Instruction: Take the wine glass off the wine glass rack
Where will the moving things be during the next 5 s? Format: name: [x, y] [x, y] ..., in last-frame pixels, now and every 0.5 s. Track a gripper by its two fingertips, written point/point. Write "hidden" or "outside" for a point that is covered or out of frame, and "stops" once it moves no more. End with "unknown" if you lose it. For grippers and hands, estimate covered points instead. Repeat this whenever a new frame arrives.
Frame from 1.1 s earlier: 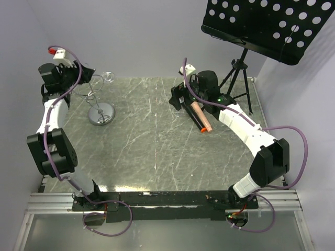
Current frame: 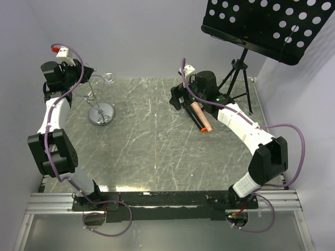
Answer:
chrome wire wine glass rack: [96, 100] [103, 104] [112, 109] [119, 114] stops
clear wine glass: [111, 87] [118, 90] [128, 96] [136, 104] [138, 106] [138, 107] [138, 107] [138, 107] [144, 102] [157, 93] [174, 90]
robot's left gripper: [92, 69]/[93, 69] [96, 71]/[98, 71] [109, 78]/[111, 78] [115, 83]/[123, 85] [103, 79]/[120, 83] [88, 81]/[105, 81] [91, 83]/[106, 83] [91, 83]/[106, 83] [90, 83]/[106, 82] [88, 81]/[104, 80] [122, 68]/[139, 84]
robot's right gripper: [170, 101]/[183, 92] [169, 102]/[182, 93] [169, 103]/[182, 94] [165, 108]/[175, 96] [153, 109]/[157, 98] [140, 112]/[142, 100] [133, 108]/[135, 101] [134, 102]/[134, 102] [140, 95]/[140, 94] [150, 94]/[151, 93] [172, 76]/[173, 76]

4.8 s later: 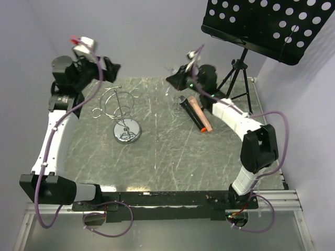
clear wine glass: [170, 85] [180, 101] [187, 118] [184, 126] [182, 132] [181, 133] [180, 125] [187, 118] [184, 113] [183, 112] [182, 110]
robot's left gripper: [101, 58]/[120, 65] [138, 92]/[146, 113] [169, 122]/[168, 137] [180, 125]/[180, 137] [187, 132]/[184, 142] [187, 133]/[184, 142] [189, 122]/[189, 136] [194, 109]/[201, 124] [186, 104]/[196, 114] [184, 103]/[195, 112] [182, 103]/[193, 110]
robot's right gripper: [167, 79]/[167, 78] [177, 90]/[178, 90] [184, 105]/[184, 105] [180, 112]/[180, 112] [175, 115]/[175, 116] [174, 116]/[175, 118] [185, 103]/[192, 112] [205, 95]/[216, 99] [207, 97]/[219, 99] stops

